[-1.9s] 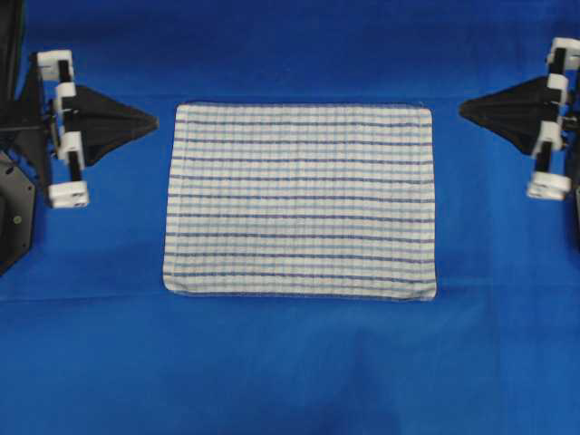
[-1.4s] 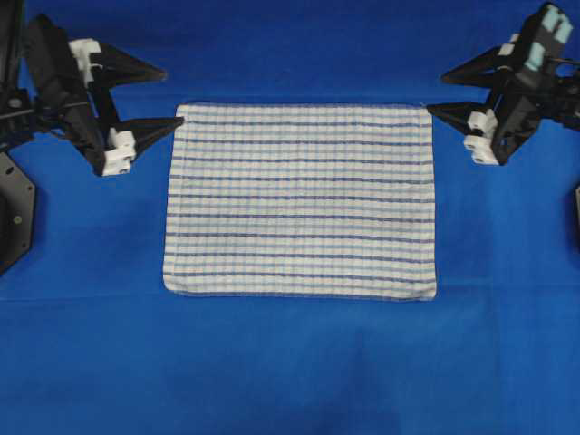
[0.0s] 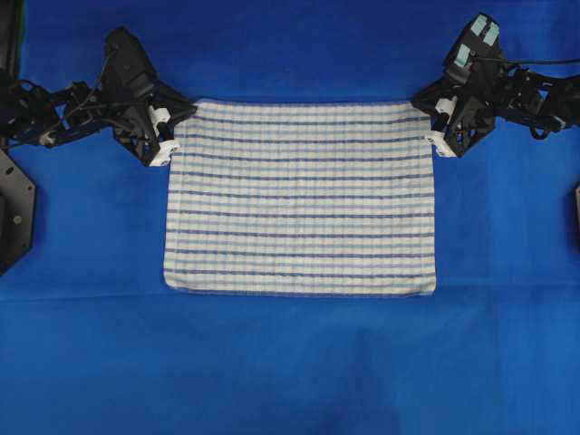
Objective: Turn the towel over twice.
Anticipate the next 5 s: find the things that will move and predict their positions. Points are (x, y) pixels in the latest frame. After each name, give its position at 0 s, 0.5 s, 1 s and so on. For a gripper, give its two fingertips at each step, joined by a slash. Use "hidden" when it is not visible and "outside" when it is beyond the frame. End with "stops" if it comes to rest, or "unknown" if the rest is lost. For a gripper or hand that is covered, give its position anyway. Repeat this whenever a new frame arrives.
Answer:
blue-striped white towel: (300, 198) (309, 142) (302, 67) (302, 46) (310, 70) (307, 123) (304, 165) (304, 185) (305, 191) stops
robot's left gripper: (190, 101)/(192, 105) (200, 47)/(203, 51) outside outside (187, 29)/(190, 35) (187, 176)/(187, 182) (178, 241)/(178, 247) (183, 265)/(183, 271) (190, 248)/(184, 290) (199, 214)/(191, 269) (159, 145)/(156, 205)
robot's right gripper: (415, 109)/(424, 96) (420, 47)/(431, 33) outside outside (457, 46)/(466, 24) (449, 173)/(454, 155) (437, 250)/(441, 233) (430, 273)/(433, 255) (426, 286)/(432, 240) (425, 252)/(426, 195) (459, 159)/(470, 96)

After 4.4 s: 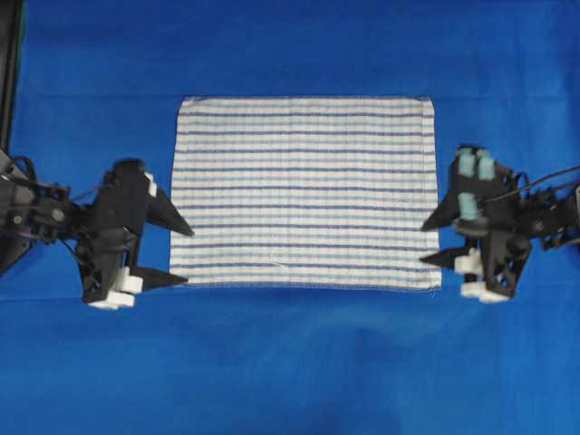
blue-striped white towel: (305, 193) (305, 193) (305, 193) (305, 193) (305, 193) (305, 193) (304, 189) (303, 149) (301, 73) (302, 33) (303, 101)
robot's left gripper: (200, 232)/(192, 285) (179, 161)/(175, 219) (123, 137)/(120, 197) (129, 108)/(134, 165) (166, 76)/(182, 124) (195, 74)/(214, 114) (201, 95)/(203, 99) (199, 53)/(201, 57) outside outside (189, 65)/(191, 71)
robot's right gripper: (424, 271)/(425, 217) (448, 177)/(456, 115) (467, 157)/(477, 97) (461, 134)/(477, 78) (426, 118)/(447, 76) (411, 118)/(432, 81) (414, 106)/(422, 94) (421, 70)/(430, 56) outside outside (443, 88)/(452, 67)

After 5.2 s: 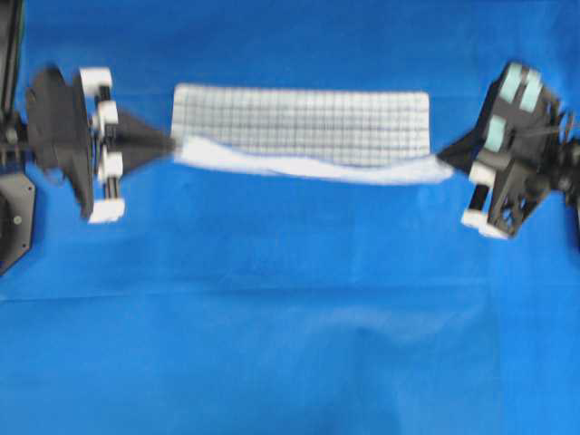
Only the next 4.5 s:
blue-striped white towel: (304, 134) (299, 171) (300, 191) (300, 196) (302, 203) stops
robot's left gripper: (184, 136)/(184, 142) (186, 242)/(185, 248) (191, 272)/(190, 277) (191, 259)/(185, 290) (196, 250)/(186, 296) (184, 180)/(178, 232) (142, 119)/(144, 173) (136, 118)/(138, 171) (96, 115)/(97, 170) (76, 131)/(77, 183)
robot's right gripper: (439, 164)/(446, 144) (435, 252)/(441, 234) (432, 285)/(438, 268) (426, 293)/(437, 259) (420, 276)/(436, 222) (436, 185)/(455, 121) (464, 126)/(486, 66) (456, 129)/(473, 73) (501, 121)/(519, 63) (528, 137)/(543, 88)

